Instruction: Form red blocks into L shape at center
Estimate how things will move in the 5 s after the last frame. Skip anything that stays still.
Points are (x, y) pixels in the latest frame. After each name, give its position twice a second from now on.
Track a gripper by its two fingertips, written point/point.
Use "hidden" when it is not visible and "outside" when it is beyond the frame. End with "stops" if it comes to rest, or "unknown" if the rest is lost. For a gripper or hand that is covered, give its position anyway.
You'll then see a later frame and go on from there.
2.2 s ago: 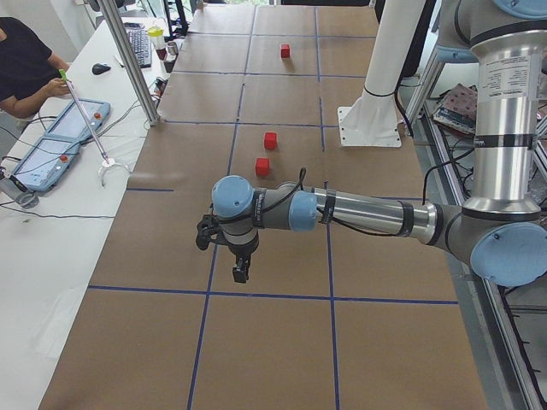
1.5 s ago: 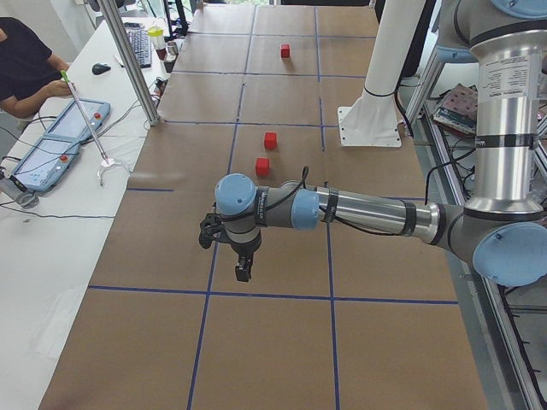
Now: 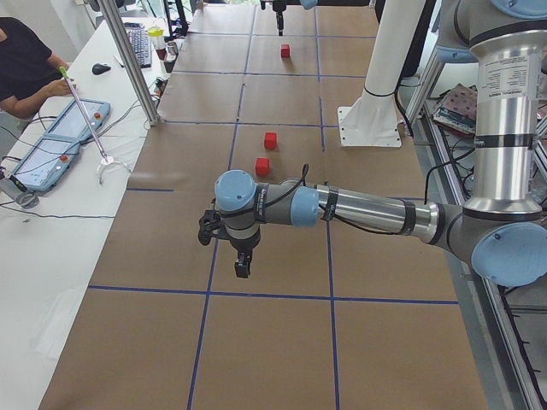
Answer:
red block: (285, 51) (285, 51) (285, 51) (285, 51) (285, 51) (282, 50) (281, 75) (281, 99) (280, 110) (280, 116) (279, 120)
robot's right gripper: (284, 40)/(283, 33) (286, 48)/(284, 40) (288, 52)/(286, 44) (289, 55)/(287, 47) (288, 58)/(287, 52) (285, 57)/(284, 52) (281, 75)/(281, 71) (282, 105)/(283, 99) (280, 122)/(282, 116) stops

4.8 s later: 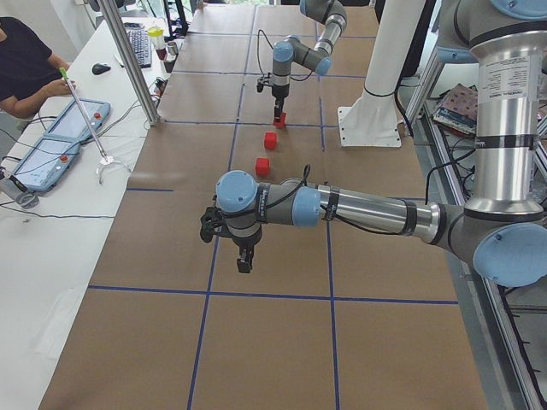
robot's left gripper: (248, 267)/(254, 238) (248, 267)/(254, 238) (248, 267)/(254, 238) (247, 263)/(253, 235) (244, 238)/(251, 212) (244, 190)/(249, 167) (264, 152)/(267, 133) (273, 145)/(274, 128) (275, 146)/(275, 130) (270, 147)/(270, 132) (267, 143)/(268, 132)
robot's right gripper: (279, 125)/(280, 119) (278, 125)/(280, 119) (278, 126)/(279, 117) (276, 124)/(278, 113) (272, 101)/(275, 92) (272, 76)/(274, 69) (272, 63)/(273, 56) stops

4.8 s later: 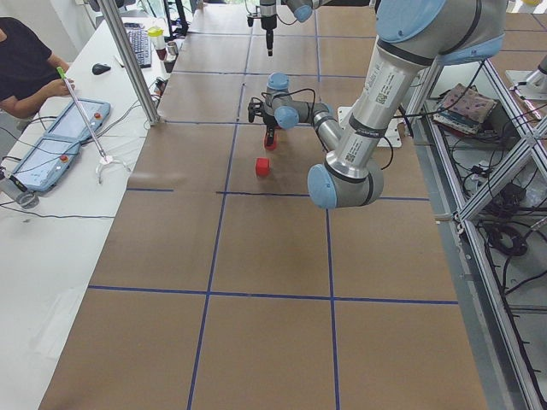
red block: (270, 141) (268, 132) (266, 124) stops
robot's left gripper: (268, 146)/(268, 133) (264, 131)/(264, 122) (259, 123)/(259, 115) (265, 123)/(264, 114) (265, 122)/(265, 114) (265, 123)/(264, 114) (265, 123)/(264, 115) (265, 124)/(265, 115) (265, 124)/(265, 111) (259, 123)/(259, 108) (248, 147)/(252, 132)

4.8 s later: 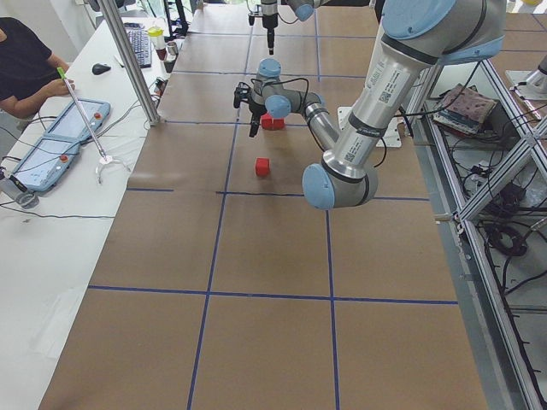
red block: (262, 167) (262, 167) (262, 167) (262, 167) (262, 167) (260, 157) (256, 141) (261, 136) (266, 131) stops
robot's left gripper: (251, 137)/(254, 122) (252, 161)/(256, 146) (258, 167)/(262, 151) (259, 172)/(263, 156) (260, 171)/(262, 161) (258, 162)/(259, 152) (259, 146)/(253, 138) (270, 136)/(259, 133) (272, 132)/(260, 131) (272, 130)/(261, 129) (274, 128)/(263, 128)

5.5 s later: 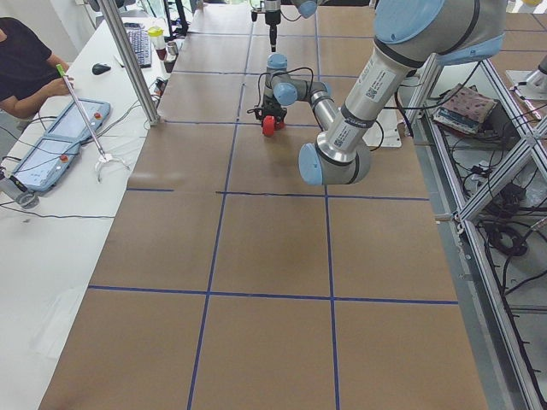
robot's left gripper: (274, 128)/(263, 127) (273, 128)/(262, 127) (274, 127)/(263, 126) (277, 127)/(260, 124) (272, 121)/(253, 118) (271, 118)/(252, 112) (271, 138)/(256, 125) (263, 172)/(255, 155) (251, 211)/(250, 189) (243, 253)/(249, 227) (240, 279)/(248, 249)
robot's right gripper: (277, 56)/(277, 49) (277, 56)/(278, 49) (277, 56)/(278, 49) (277, 56)/(278, 49) (277, 56)/(278, 49) (278, 53)/(278, 46) (274, 39)/(275, 32) (281, 22)/(280, 15) (293, 13)/(291, 6) (301, 10)/(300, 4) (304, 9)/(302, 4)

